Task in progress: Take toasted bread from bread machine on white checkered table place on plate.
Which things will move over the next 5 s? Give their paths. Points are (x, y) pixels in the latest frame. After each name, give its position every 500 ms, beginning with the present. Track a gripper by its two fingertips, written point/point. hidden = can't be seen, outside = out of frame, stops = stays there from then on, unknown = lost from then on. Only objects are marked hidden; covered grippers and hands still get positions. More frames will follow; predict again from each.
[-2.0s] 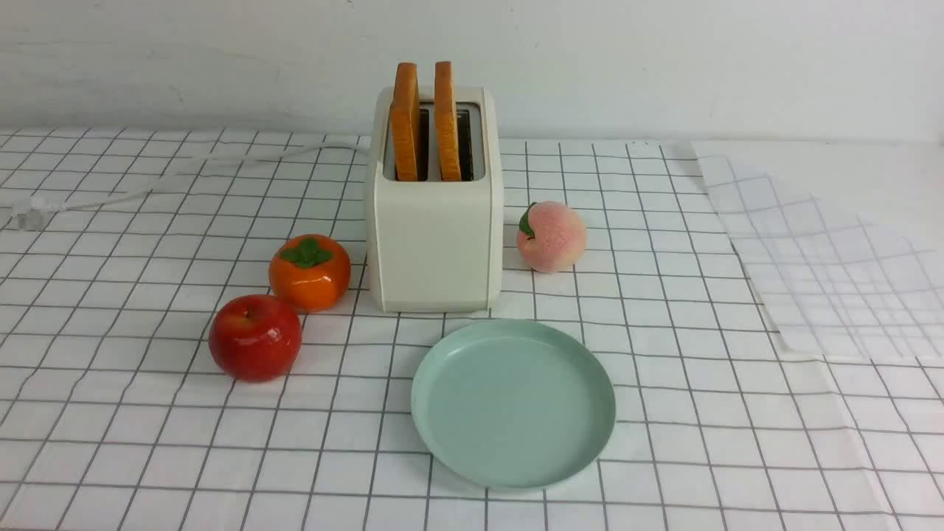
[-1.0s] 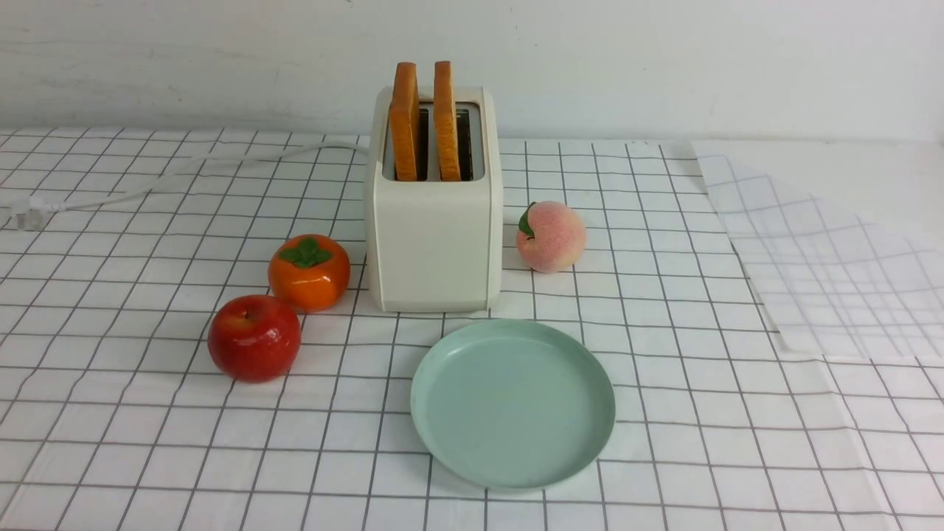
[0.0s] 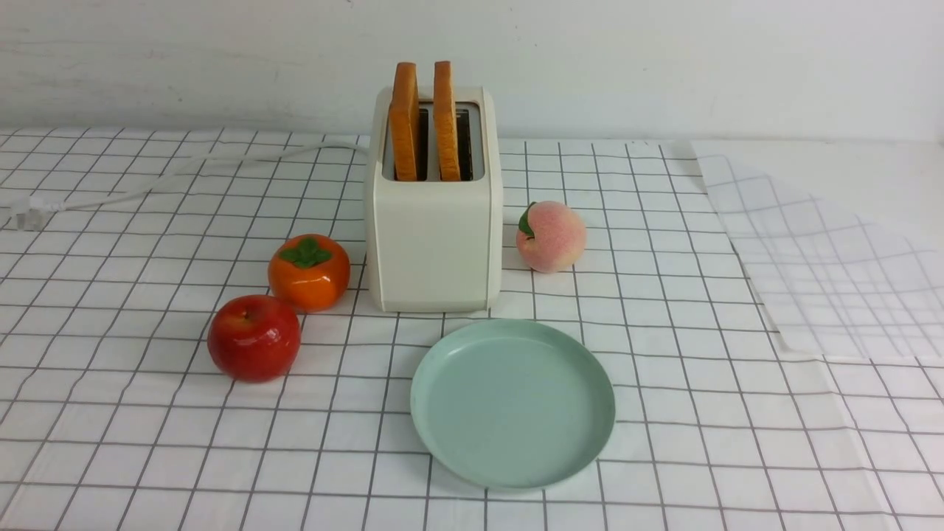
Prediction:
toasted bread slice: (404, 128) (404, 128) (404, 128) (404, 128) (404, 128) (404, 128) (404, 128) (444, 214) (483, 300) (531, 363) (531, 375)
robot's left gripper: outside outside/(77, 528) (73, 482)/(75, 480) (165, 354)/(165, 354) (364, 89)/(369, 89) (373, 95)/(421, 96) (402, 116)/(420, 116) outside (361, 18)/(381, 14) (501, 329)/(514, 326) (510, 349)/(523, 348)

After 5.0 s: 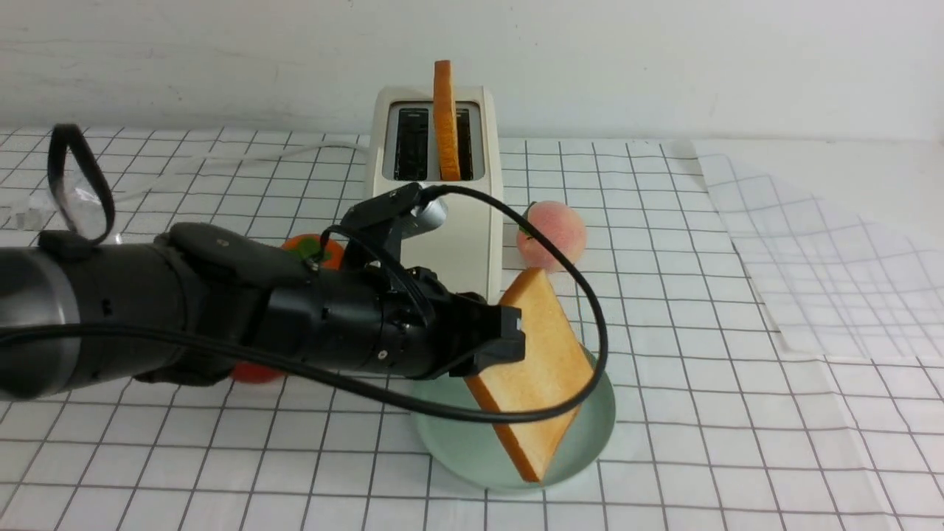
toasted bread slice: (531, 375) (540, 375) (530, 386) (517, 392) (496, 397) stops
toasted bread slice: (445, 127) (445, 127) (445, 127) (445, 127) (445, 127) (445, 127) (445, 127) (446, 127) (448, 127) (451, 88) (525, 50)
robot's left gripper: (510, 349)/(523, 348) (518, 352)/(530, 350) (505, 368)/(526, 367) (494, 342)/(531, 349) (450, 242)/(512, 252) (296, 81)/(296, 81) (33, 309)/(33, 309) (73, 383)/(73, 383) (76, 385)/(76, 385) (90, 392)/(90, 392) (90, 392)/(90, 392)
robot's right gripper: outside outside outside outside outside (941, 487)/outside (691, 226)/(701, 225) (451, 80)/(485, 76) (414, 121)/(464, 110) (436, 116)/(449, 113) outside

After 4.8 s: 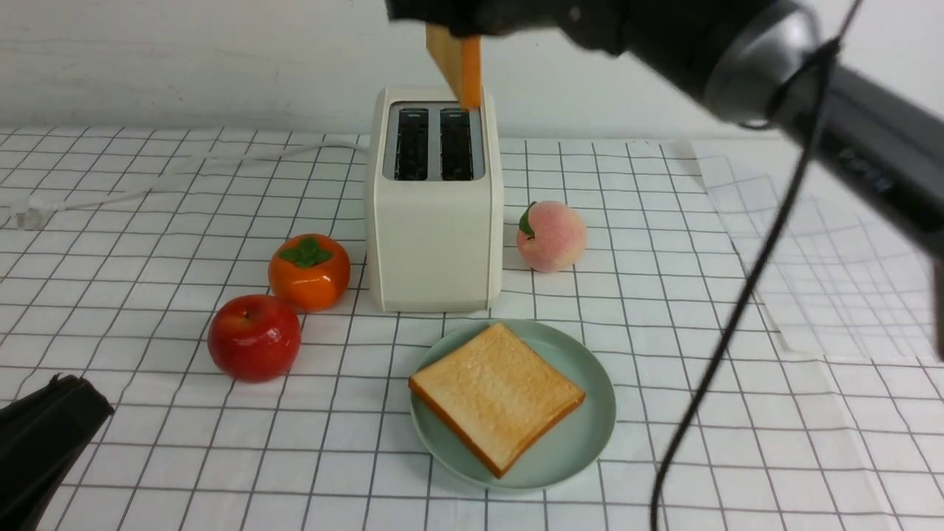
toasted bread slice: (454, 50) (630, 50) (536, 313) (492, 345) (488, 359) (499, 372) (510, 381) (518, 389) stops
robot's right gripper: (450, 0)/outside outside (568, 338)/(581, 337) (491, 322)/(501, 323) (508, 345)/(516, 348) (517, 349)/(538, 354) (568, 307)/(620, 297) (872, 363)/(872, 363) outside outside outside

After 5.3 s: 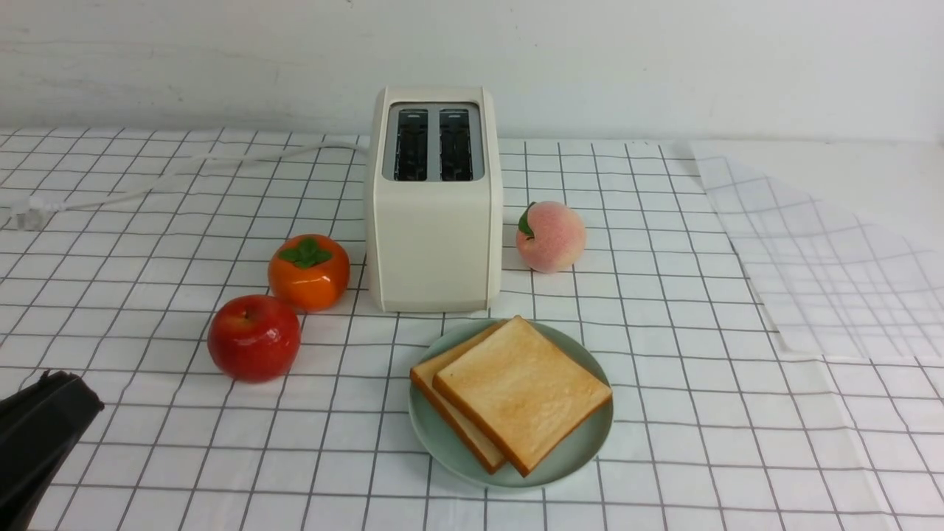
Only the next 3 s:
robot's left gripper: (81, 388)/(81, 388) (80, 388)/(81, 388) (52, 389)/(52, 389) (35, 470)/(35, 470) outside stops

